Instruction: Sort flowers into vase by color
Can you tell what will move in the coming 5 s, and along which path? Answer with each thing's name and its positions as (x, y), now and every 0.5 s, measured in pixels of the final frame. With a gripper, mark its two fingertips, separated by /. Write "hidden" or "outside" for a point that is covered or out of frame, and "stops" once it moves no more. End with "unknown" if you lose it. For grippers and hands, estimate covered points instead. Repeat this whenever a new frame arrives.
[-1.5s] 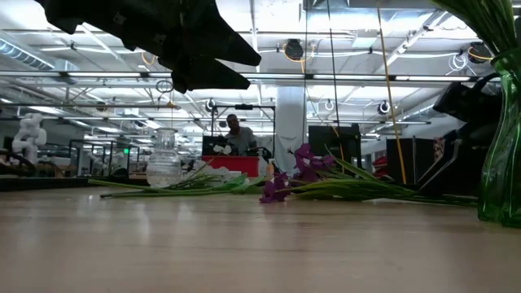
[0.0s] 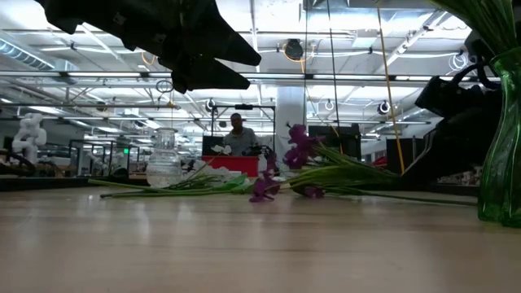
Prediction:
purple flower bunch: (332, 168) (338, 126) (344, 83) (353, 42) (382, 17) (428, 24) hidden hidden hidden hidden hidden
robot's left gripper: (249, 85)/(259, 62) (250, 84)/(260, 60) (250, 81)/(263, 56) (256, 71)/(269, 44) (263, 54)/(277, 28) (273, 32)/(285, 5) (309, 15)/outside outside outside outside outside
robot's right gripper: (400, 183)/(400, 183) (397, 141)/(397, 141) (398, 100)/(398, 100) (396, 63)/(396, 63) (399, 24)/(399, 24) outside outside outside outside outside outside

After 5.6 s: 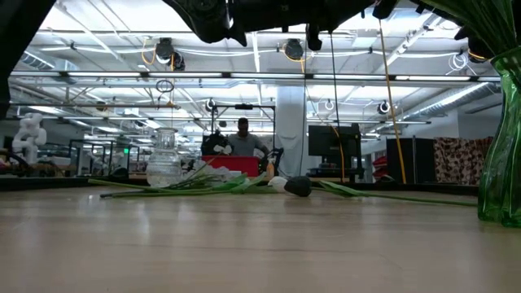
purple flower bunch: hidden hidden hidden hidden hidden (325, 9) (325, 13) (325, 14) (330, 13) (337, 11) hidden
robot's left gripper: outside (376, 2)/outside outside (365, 8)/(366, 7) (338, 27)/(339, 26) (326, 41)/(326, 40) (318, 54)/(319, 53) (318, 54)/(318, 54) (316, 58)/(319, 52) (314, 58)/(325, 35) (300, 57)/(317, 38)

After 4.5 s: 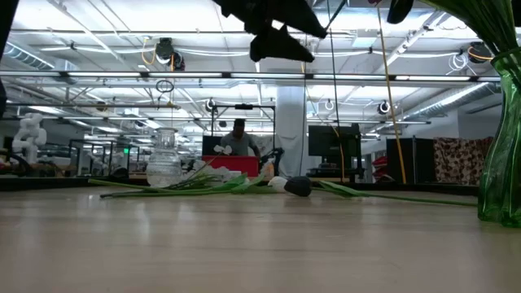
purple flower bunch: (337, 11) hidden hidden hidden hidden hidden hidden hidden hidden hidden (498, 18)
robot's left gripper: (312, 61)/(323, 38) (300, 56)/(317, 37) (297, 67)/(317, 47) (290, 73)/(314, 51) (295, 58)/(320, 32) stops

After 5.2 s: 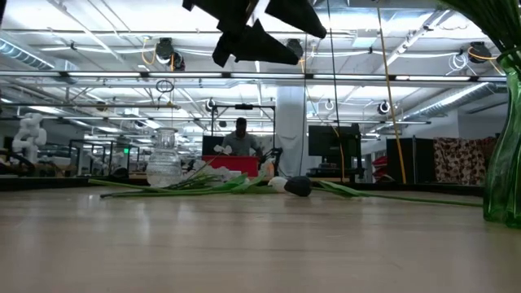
green glass vase: (507, 146) (510, 149) (513, 153) stops
robot's left gripper: (298, 61)/(324, 36) (307, 69)/(335, 44) (310, 67)/(338, 40) (310, 68)/(338, 42) (310, 68)/(338, 43) (311, 67)/(339, 41) (313, 63)/(340, 34) (310, 66)/(337, 36) (306, 71)/(332, 46) stops
robot's right gripper: outside outside outside outside outside outside (503, 178)/(497, 175) (456, 176)/(458, 173) (432, 190)/(436, 186) (405, 201)/(410, 194) (399, 203)/(403, 199)

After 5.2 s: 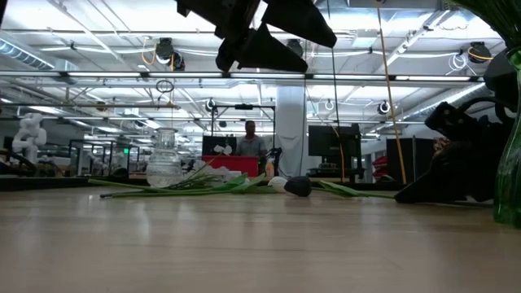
black tulip: (350, 191) (350, 191) (349, 187) (347, 166) (347, 129) (359, 81) (383, 38) (445, 28) hidden hidden hidden
robot's left gripper: (307, 68)/(333, 43) (308, 66)/(334, 40) (308, 66)/(334, 41) (308, 66)/(334, 41) (308, 66)/(334, 41) (305, 66)/(332, 43) (306, 73)/(332, 54) (311, 69)/(336, 52) (331, 3)/outside outside outside
robot's right gripper: (397, 204)/(399, 200) (401, 208)/(402, 208) (398, 202)/(398, 202) (388, 179)/(388, 179) (385, 142)/(385, 142) (385, 87)/(385, 87) (394, 40)/(394, 40) outside outside outside outside

